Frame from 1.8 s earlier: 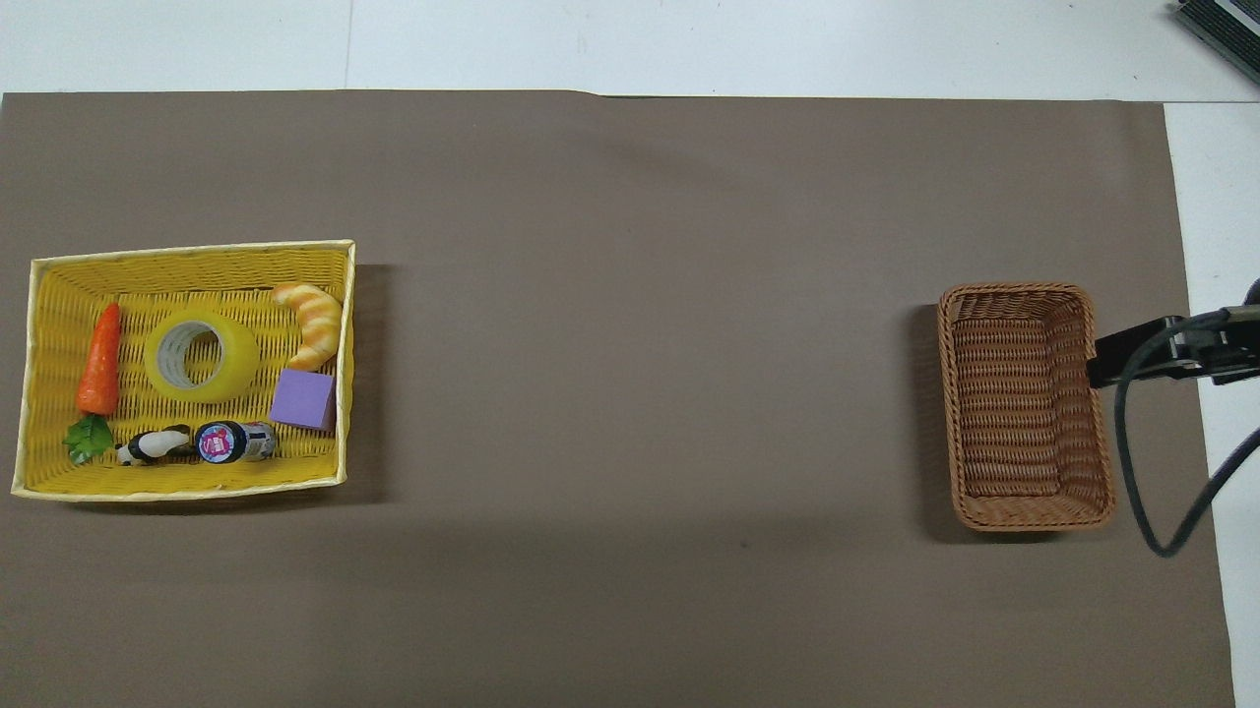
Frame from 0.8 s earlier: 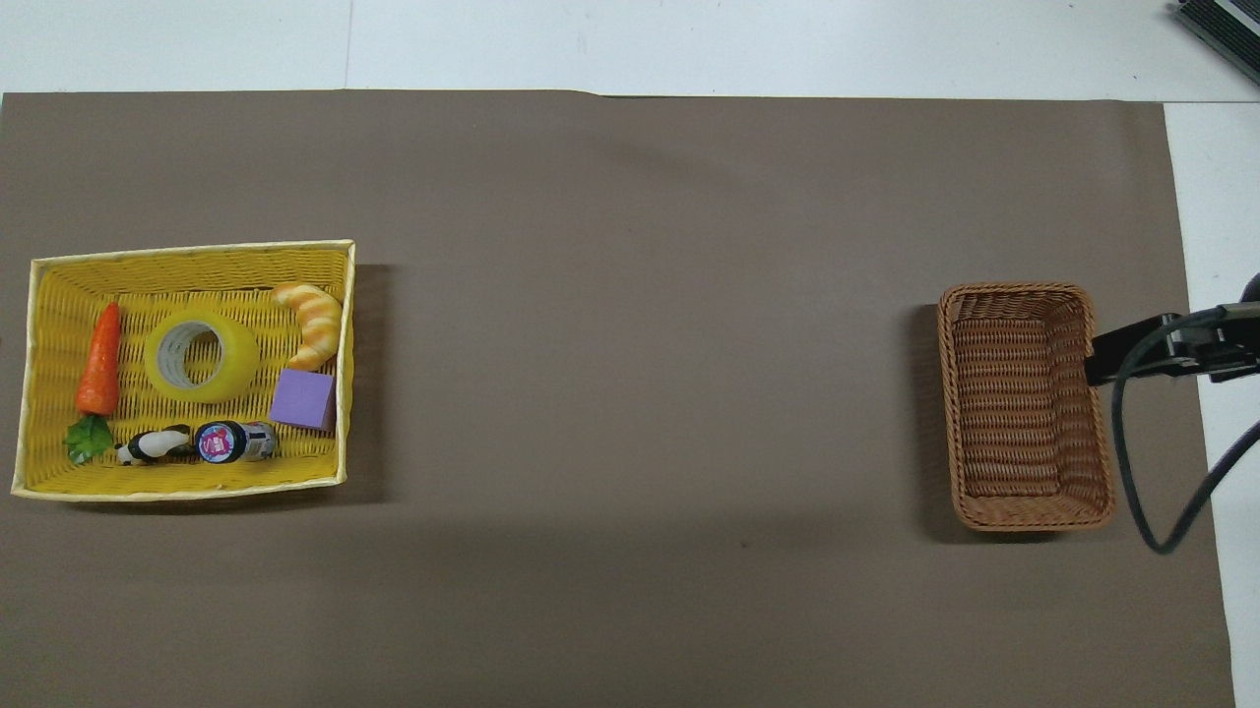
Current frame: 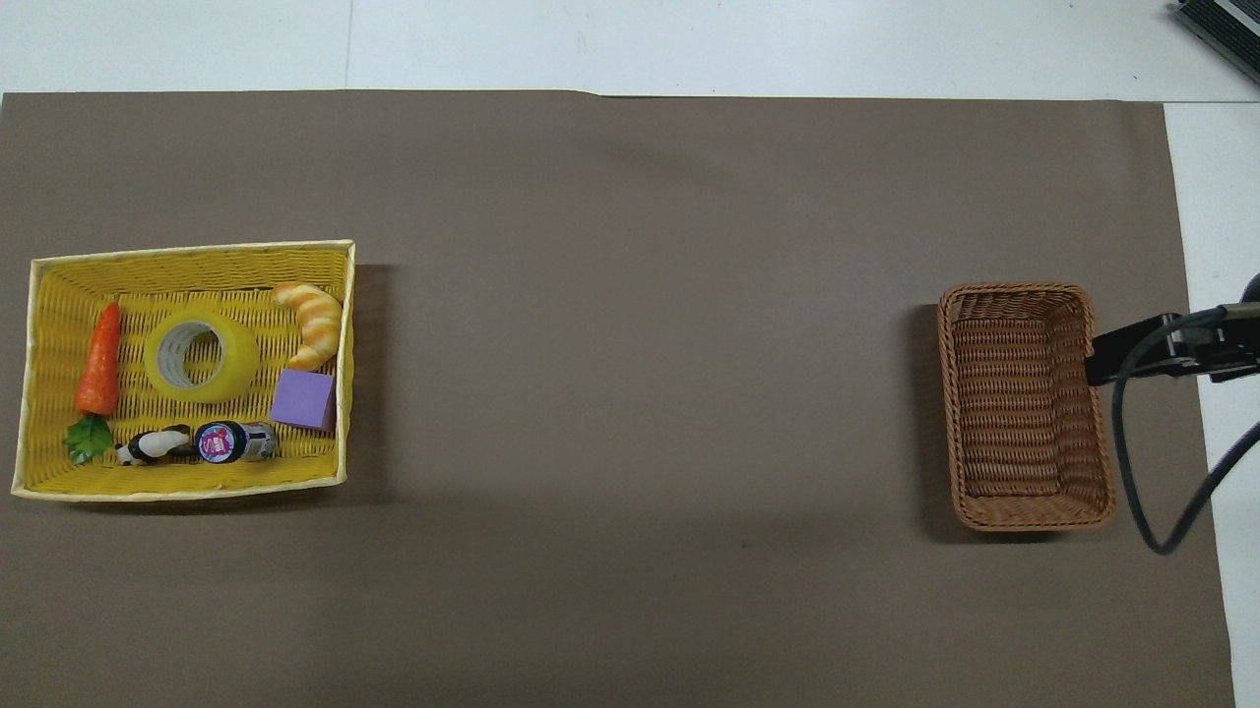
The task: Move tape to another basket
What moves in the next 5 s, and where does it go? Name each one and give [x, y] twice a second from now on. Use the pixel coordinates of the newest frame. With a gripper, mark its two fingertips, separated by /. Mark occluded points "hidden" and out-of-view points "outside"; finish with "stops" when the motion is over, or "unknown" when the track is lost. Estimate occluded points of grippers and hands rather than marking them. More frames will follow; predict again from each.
yellow tape roll: [201, 356] [201, 356] [201, 356] [201, 356] [201, 356] [201, 356] [197, 351] [178, 322] [237, 315] [363, 320] [502, 329]
robot's left gripper: outside [44, 308]/outside [131, 322]/[47, 317] [176, 339]/[102, 337] [185, 357]/[113, 355] [189, 359]/[141, 358] [177, 352]/[161, 351] [151, 316]/[134, 314] [210, 309]/[193, 308] [350, 311]/[335, 310] [482, 327]/[469, 329]
robot's right gripper: [1215, 371]/[1100, 373] [1216, 371]/[1100, 373] [1216, 371]/[1100, 373] [1216, 371]/[1100, 373] [1216, 371]/[1100, 373] [1209, 369]/[1095, 371] [1175, 371]/[1067, 375] [1113, 375]/[1013, 385] [1035, 395]/[945, 407] [915, 405]/[843, 408] [802, 399]/[747, 389]

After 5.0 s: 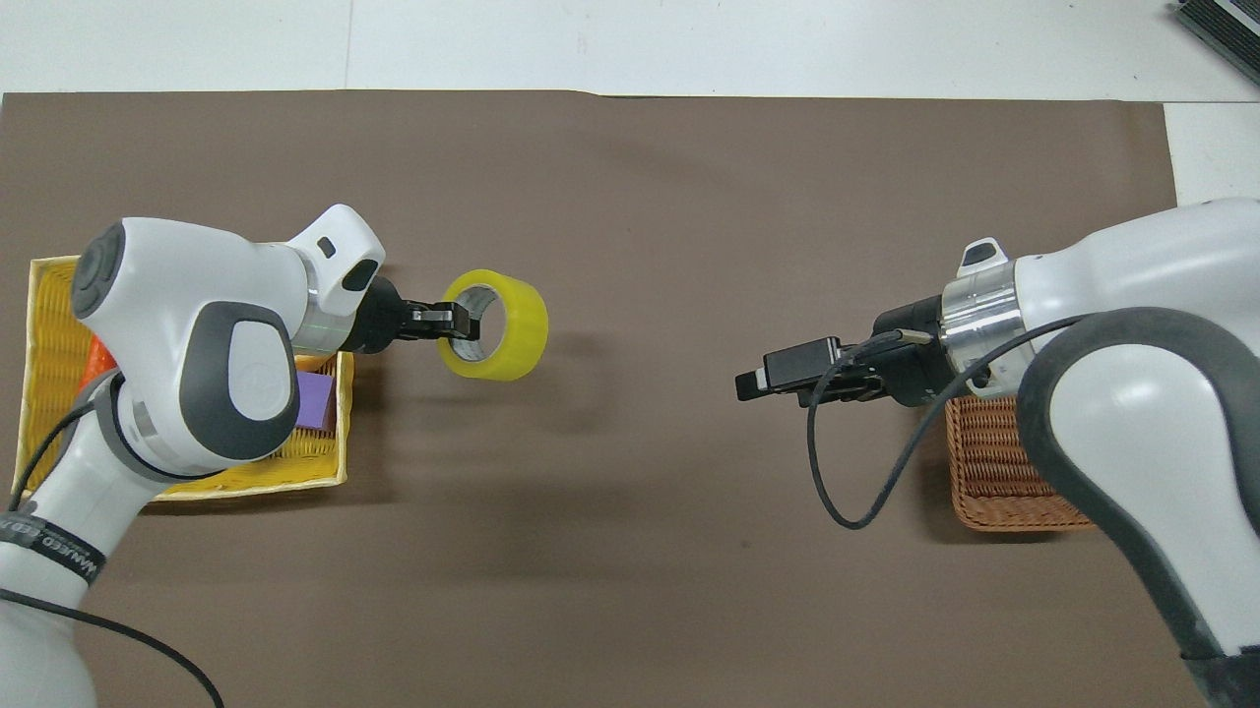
yellow tape roll: [494, 326] [601, 360] [650, 388] [666, 399] [668, 400] [674, 401] [709, 399] [710, 397] [737, 391] [813, 364] [936, 354]
robot's left gripper: [474, 326]/[460, 327] [584, 360]/[570, 362] [633, 392]/[618, 394] [646, 402]/[630, 404] [647, 402]/[632, 405] [648, 403]/[631, 407] [657, 395]/[597, 408] [656, 394]/[591, 408] [657, 390]/[591, 404] [616, 368]/[548, 377] [417, 294]/[336, 296]
robot's right gripper: [808, 399]/[752, 390] [757, 405]/[706, 387] [726, 399]/[676, 378] [702, 401]/[659, 385] [687, 400]/[663, 391] [686, 400]/[663, 392] [685, 397]/[669, 391] [684, 395]/[670, 390] [703, 396]/[691, 391] [769, 363]/[756, 358] [915, 349]/[900, 345]

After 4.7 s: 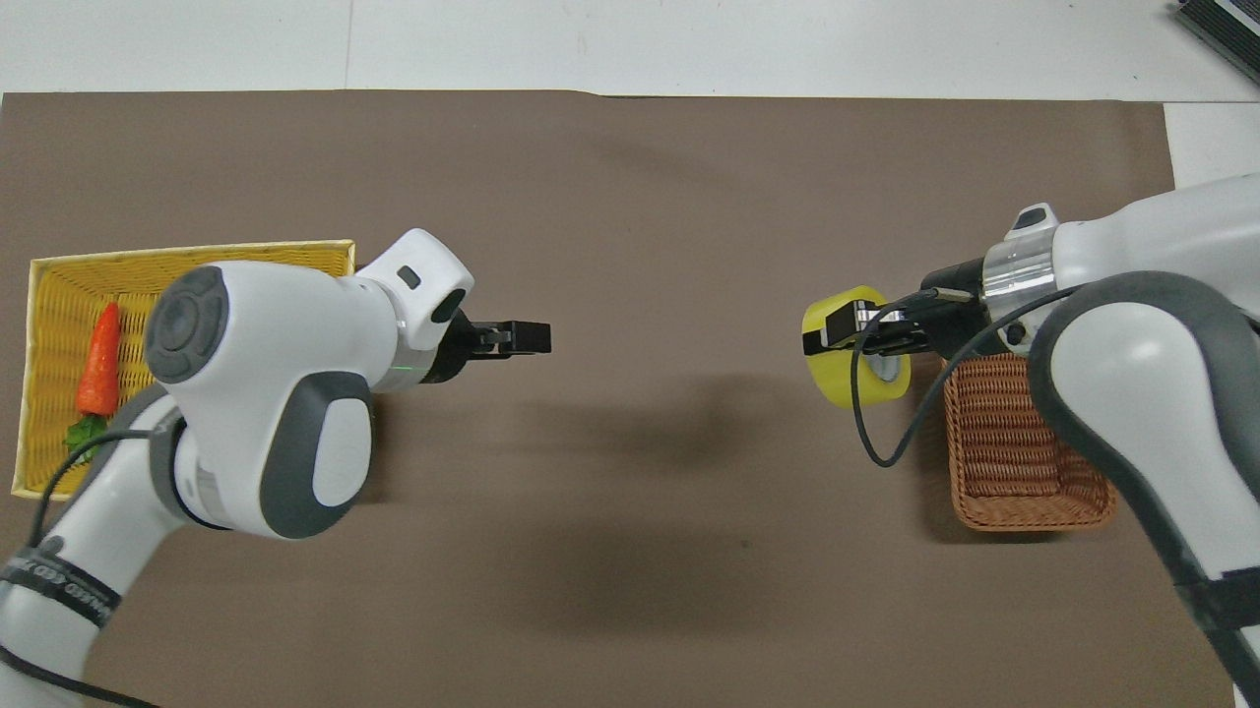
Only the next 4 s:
yellow tape roll: [856, 348] [1003, 359] [1063, 378] [1047, 401] [1024, 412] stops
robot's left gripper: [543, 338]/[472, 345] [323, 260]/[233, 258] [123, 239]/[10, 230] [67, 256]/outside [65, 295]/outside [68, 302]/outside [65, 313]/outside [60, 315]/outside [32, 344]/outside
robot's right gripper: [831, 352]/[816, 349] [982, 358]/[967, 356] [1042, 395]/[1025, 393] [1021, 412]/[1005, 412] [1006, 418]/[972, 419] [1103, 381]/[1029, 387] [1109, 367]/[1019, 365] [1181, 358]/[1078, 355] [1216, 359]/[1106, 356]

